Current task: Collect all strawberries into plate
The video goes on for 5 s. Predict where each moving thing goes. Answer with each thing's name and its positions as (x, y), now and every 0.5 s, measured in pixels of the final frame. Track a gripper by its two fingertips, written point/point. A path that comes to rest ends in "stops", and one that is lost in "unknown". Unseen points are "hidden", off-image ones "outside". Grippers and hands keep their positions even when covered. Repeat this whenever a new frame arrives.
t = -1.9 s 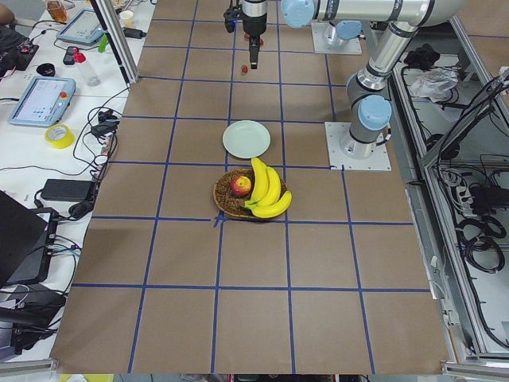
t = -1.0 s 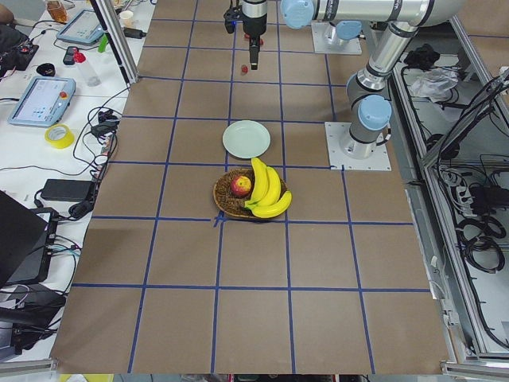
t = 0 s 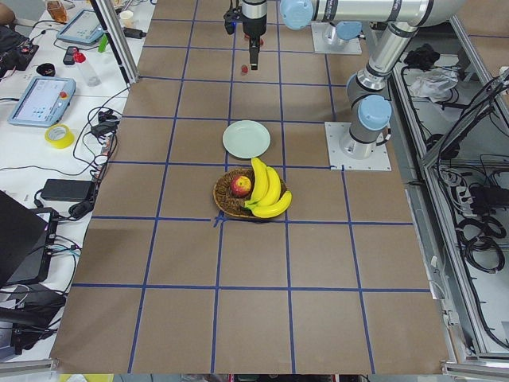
red strawberry: (244, 69) (244, 69) (244, 69) (244, 69) (244, 69) (244, 69) (243, 72) (243, 81) (243, 91) (241, 89) (239, 88)
robot's right gripper: outside outside (227, 38)/(230, 28) (237, 63)/(241, 53) (241, 74)/(246, 65) (243, 75)/(246, 69) (242, 74)/(244, 71) (250, 92)/(251, 88) (247, 97)/(250, 89) (238, 68)/(241, 58) (242, 36)/(244, 25)

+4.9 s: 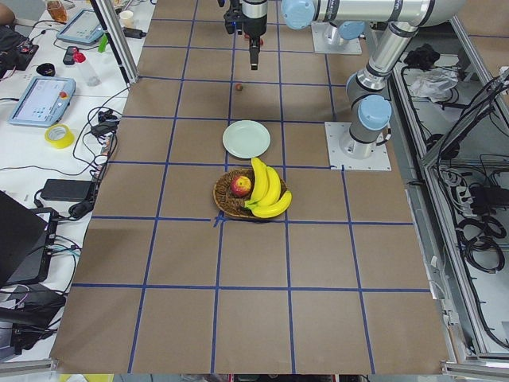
red strawberry: (261, 41) (261, 41) (261, 41) (261, 41) hidden hidden hidden hidden hidden (248, 92) (244, 91)
robot's right gripper: (241, 37)/(242, 26) (254, 43)/(255, 31) (260, 48)/(262, 38) (262, 48)/(262, 43) (257, 49)/(259, 46) (253, 67)/(255, 64) (256, 84)/(258, 81) (255, 91)/(257, 88) (252, 95)/(255, 92) (252, 97)/(256, 91) (250, 78)/(256, 67)

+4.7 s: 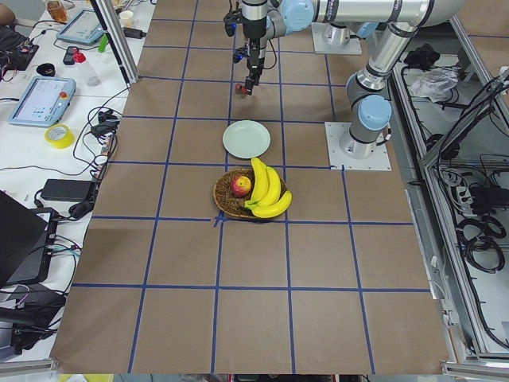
red strawberry: hidden hidden (247, 37) (247, 37) (247, 37) (247, 37) (246, 44) (243, 58) (241, 72) (243, 83) (246, 93)
robot's right gripper: (251, 96)/(257, 87) (249, 65)/(255, 53) (245, 43)/(248, 32) (247, 36)/(250, 27) (247, 41)/(250, 33) (248, 41)/(250, 36) (247, 40)/(247, 36) (238, 50)/(239, 47) (242, 74)/(244, 70) (243, 98)/(245, 94) (247, 103)/(249, 99)

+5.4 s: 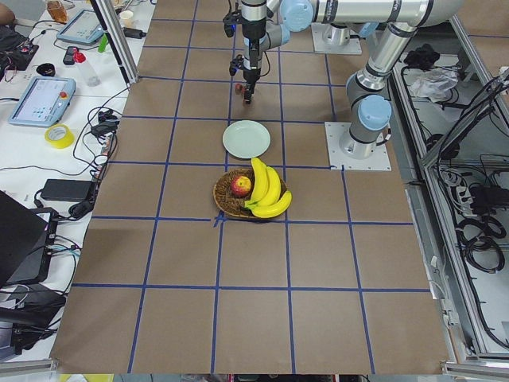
red strawberry: (247, 100) (247, 101) (247, 101) (247, 102) (247, 102) (247, 102) (247, 102) (247, 102) (246, 102) (239, 101) (235, 108)
robot's left gripper: (254, 75)/(254, 59) (255, 75)/(255, 60) (254, 78)/(254, 63) (251, 80)/(251, 65) (244, 90)/(244, 74) (242, 97)/(242, 81) (245, 103)/(246, 88) (245, 108)/(247, 94) (247, 107)/(249, 97) (244, 104)/(246, 99) (231, 114)/(233, 109)
robot's right gripper: (249, 105)/(253, 95) (252, 92)/(254, 80) (248, 51)/(249, 39) (238, 10)/outside outside outside outside outside outside outside outside

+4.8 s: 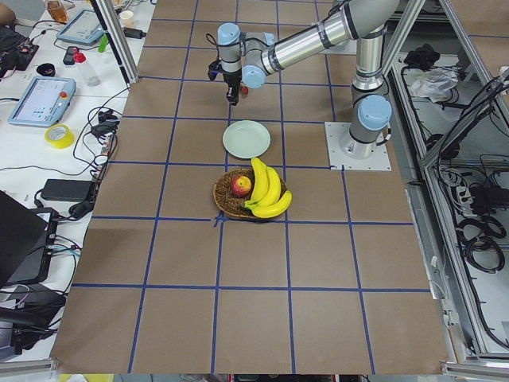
red strawberry: (245, 91) hidden hidden hidden hidden (245, 91) (245, 91) (245, 91) (244, 91) (243, 92) (241, 107)
red strawberry: (234, 100) (238, 121) (242, 141) (243, 150) (240, 150) stops
robot's left gripper: (235, 106)/(237, 101) (235, 135)/(237, 130) (241, 146)/(242, 139) (238, 148)/(241, 133) (230, 126)/(234, 111) (233, 100)/(236, 85) (237, 91)/(242, 77) (241, 96)/(246, 83) (243, 97)/(246, 88) (243, 92)/(245, 87) (240, 98)/(241, 93)

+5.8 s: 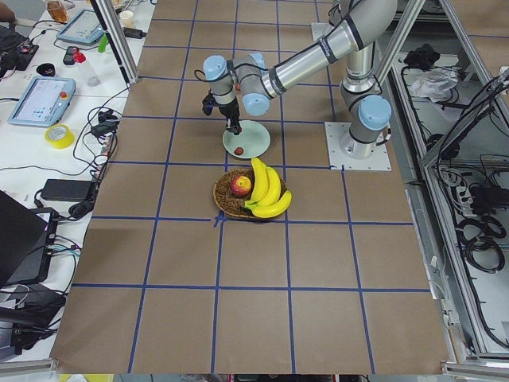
red strawberry: hidden hidden hidden hidden (239, 88) hidden hidden (237, 88) (237, 97) (237, 113) (236, 127)
red strawberry: (238, 130) (247, 137) (255, 144) (257, 148) stops
robot's left gripper: (238, 136)/(239, 130) (243, 145)/(244, 139) (236, 140)/(239, 125) (231, 112)/(233, 97) (229, 95)/(231, 79) (231, 94)/(234, 79) (236, 94)/(237, 84) (238, 93)/(239, 88) (234, 88)/(235, 83) (230, 106)/(231, 100) (236, 134)/(237, 128)

